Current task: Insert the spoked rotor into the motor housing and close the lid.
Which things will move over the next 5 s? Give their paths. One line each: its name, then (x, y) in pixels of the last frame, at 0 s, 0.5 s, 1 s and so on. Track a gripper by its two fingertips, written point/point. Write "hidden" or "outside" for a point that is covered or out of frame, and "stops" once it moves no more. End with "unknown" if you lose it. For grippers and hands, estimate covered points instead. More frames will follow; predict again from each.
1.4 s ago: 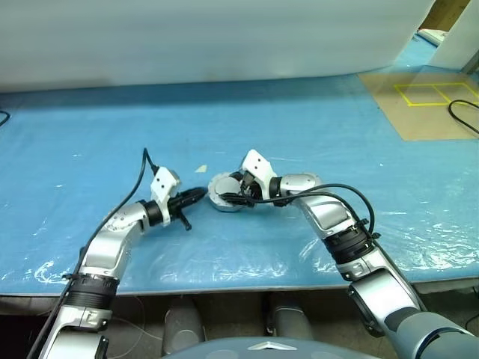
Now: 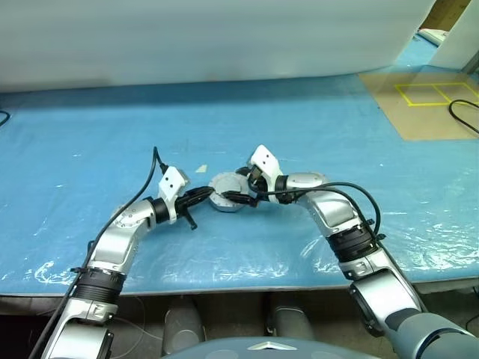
round gray motor housing: (228, 192) (228, 192) (228, 192) (226, 192) (227, 184) (232, 162) (237, 141) (227, 146) (217, 148) (200, 149) (182, 150)
left gripper: (214, 189)/(210, 193) (215, 189)/(211, 194) (213, 189)/(210, 193) (209, 189)/(206, 192) (209, 182)/(206, 185) (214, 165)/(212, 169) (219, 148)/(218, 153) (222, 142)/(220, 155) (214, 139)/(213, 156) (194, 140)/(194, 156) (174, 141)/(176, 157)
right gripper: (221, 194)/(236, 171) (228, 186)/(239, 181) (231, 180)/(236, 191) (235, 183)/(239, 192) (239, 176)/(241, 185) (244, 157)/(244, 167) (250, 138)/(248, 150) (243, 143)/(241, 153) (241, 141)/(239, 152) (244, 130)/(242, 144) (248, 120)/(244, 137)

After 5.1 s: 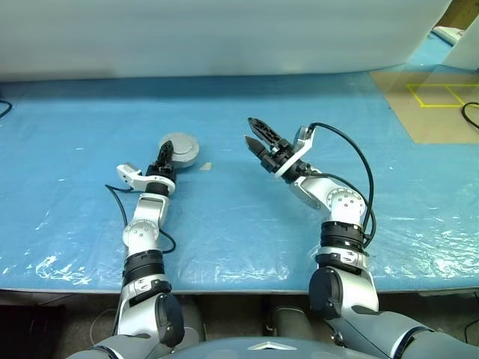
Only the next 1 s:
round gray motor housing: (179, 150) (156, 155) (136, 161)
left gripper: (170, 141)/(172, 157) (146, 145)/(150, 161) (116, 148)/(127, 164)

